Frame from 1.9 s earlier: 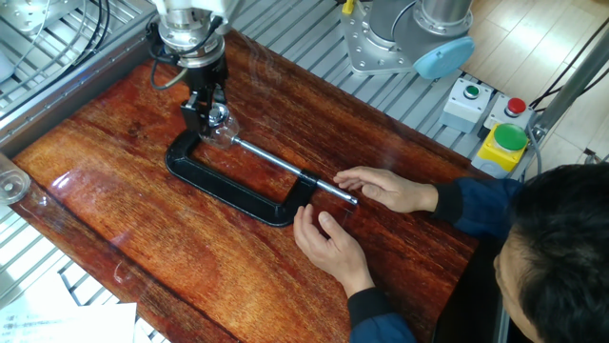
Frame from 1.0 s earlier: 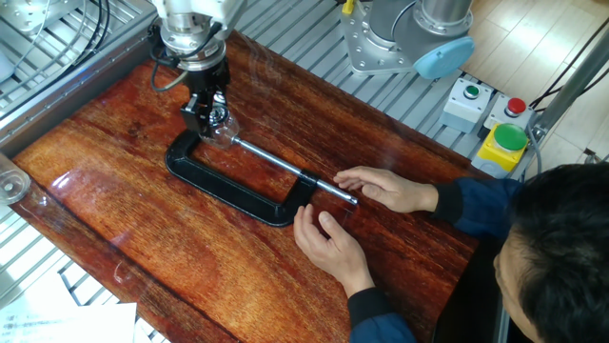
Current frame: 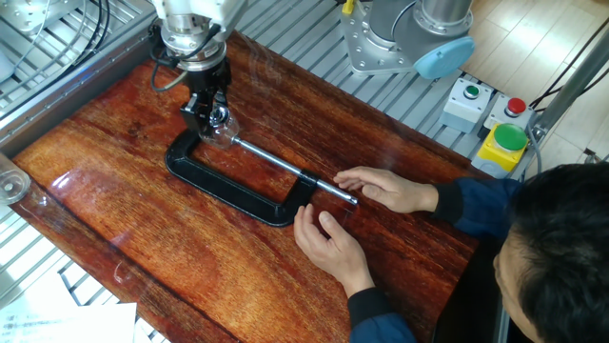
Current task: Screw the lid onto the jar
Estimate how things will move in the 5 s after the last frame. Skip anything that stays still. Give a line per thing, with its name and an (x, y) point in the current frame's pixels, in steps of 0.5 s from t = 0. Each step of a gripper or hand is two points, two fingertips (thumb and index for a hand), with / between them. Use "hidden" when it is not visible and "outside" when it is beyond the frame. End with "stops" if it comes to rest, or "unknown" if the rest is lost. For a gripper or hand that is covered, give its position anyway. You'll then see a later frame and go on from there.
gripper: (223, 108)/(208, 133) (222, 110)/(209, 131) (223, 111)/(209, 130) (225, 111)/(210, 128) (227, 110)/(212, 126) (230, 110)/(214, 124) (232, 112)/(214, 123) (224, 111)/(204, 121) (225, 114)/(193, 124) (223, 116)/(181, 127) (229, 112)/(187, 124)

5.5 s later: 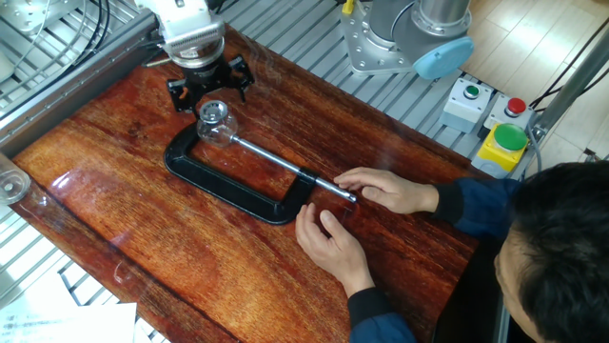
hand on the left: (324, 212)/(312, 204) (324, 212)/(312, 204) (324, 212)/(312, 204) (324, 212)/(313, 203) (324, 211)/(313, 203) (324, 211)/(314, 203) (324, 210)/(315, 202) (330, 207)/(321, 201) (338, 204)/(328, 201) (345, 202)/(335, 200) (346, 201)/(337, 200)
hand on the right: (363, 192)/(334, 180) (363, 192)/(334, 180) (362, 192)/(334, 180) (362, 191)/(334, 179) (352, 181)/(331, 161) (302, 137)/(314, 70) (252, 133)/(239, 98) (249, 132)/(236, 100) (246, 129)/(233, 103) (242, 127)/(230, 105) (227, 127)/(213, 108)
gripper: (243, 100)/(201, 116) (238, 98)/(198, 119) (231, 101)/(194, 123) (227, 107)/(193, 127) (221, 113)/(198, 126) (222, 113)/(202, 124) (229, 112)/(208, 120) (235, 109)/(201, 122) (239, 107)/(198, 125) stops

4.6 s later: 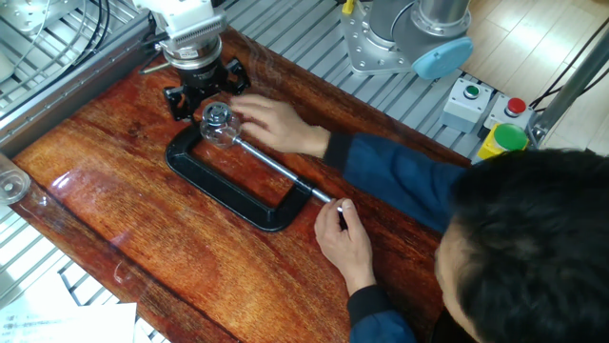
hand on the left: (346, 201)/(337, 200) (346, 201)/(337, 200) (344, 202)/(335, 203) (340, 206)/(329, 209) (336, 207)/(325, 211) (330, 211)/(321, 214) (328, 213)/(319, 216) (334, 211)/(325, 214) (347, 207)/(336, 207) (362, 205)/(344, 195) (369, 206)/(346, 189)
hand on the right: (242, 127)/(229, 106) (224, 127)/(208, 109) (247, 149)/(232, 132) (300, 197)/(285, 185) (298, 200)/(284, 188) (299, 204)/(283, 192) (301, 209)/(283, 196) (303, 208)/(285, 197) (304, 202)/(290, 193) (304, 195)/(294, 189) (304, 190)/(295, 187)
gripper: (239, 106)/(199, 125) (241, 103)/(203, 122) (239, 97)/(204, 115) (233, 93)/(204, 109) (210, 103)/(210, 103) (213, 103)/(204, 108) (223, 90)/(195, 117) (235, 90)/(211, 121) (234, 96)/(212, 126) (234, 98)/(213, 128) (233, 101)/(212, 131)

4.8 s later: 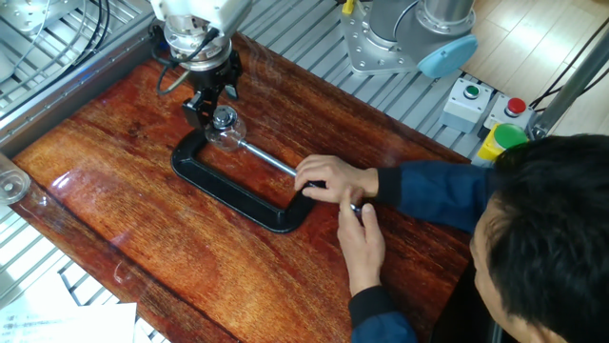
hand on the left: (367, 205)/(347, 190) (372, 208)/(344, 188) (381, 211)/(345, 187) (389, 213)/(347, 187) (392, 213)/(348, 186) (396, 214)/(349, 186) stops

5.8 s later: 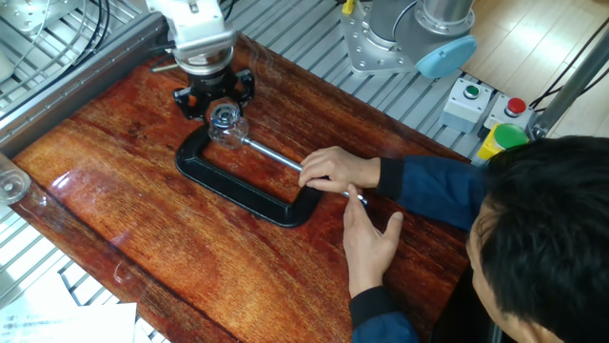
black C-clamp: (258, 179) (258, 179) (258, 179) (258, 179) (258, 179) (258, 180) (256, 183) (253, 188) stops
hand on the left: (398, 213)/(351, 185) (398, 213)/(351, 185) (398, 213)/(351, 185) (398, 213)/(351, 185) (393, 212)/(352, 186) (373, 206)/(354, 192) (363, 205)/(348, 201) (350, 206)/(340, 209) (340, 207)/(331, 214) (335, 209)/(325, 216) (331, 211)/(319, 217)
hand on the right: (306, 184)/(299, 184) (306, 184)/(299, 184) (306, 184)/(299, 184) (306, 184)/(299, 184) (306, 184)/(299, 184) (306, 185)/(298, 186) (304, 192)/(296, 191) (304, 201)/(292, 198) (304, 210)/(290, 203) (304, 214)/(289, 206) (304, 218)/(288, 207)
gripper: (239, 113)/(208, 124) (242, 118)/(198, 125) (244, 121)/(199, 126) (244, 123)/(199, 127) (241, 124)/(195, 130) (239, 126)/(193, 132) (241, 129)/(195, 135) (250, 127)/(205, 134) (256, 123)/(210, 131) (259, 121)/(214, 130) (260, 120)/(215, 129)

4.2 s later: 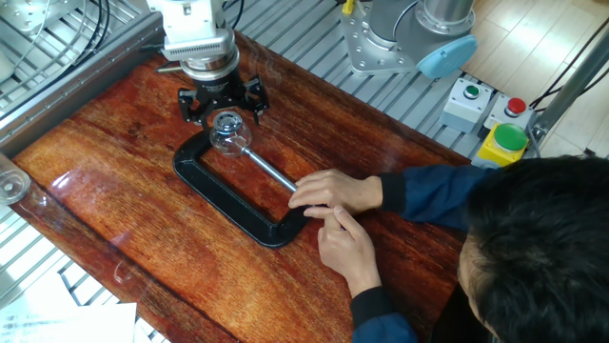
hand on the left: (338, 208)/(328, 215) (334, 210)/(323, 216) (329, 212)/(317, 217) stops
gripper: (257, 122)/(211, 130) (259, 121)/(214, 129) (260, 120)/(216, 128) (260, 120)/(216, 129) (261, 120)/(217, 130) (263, 123)/(222, 134) (265, 129)/(223, 140) stops

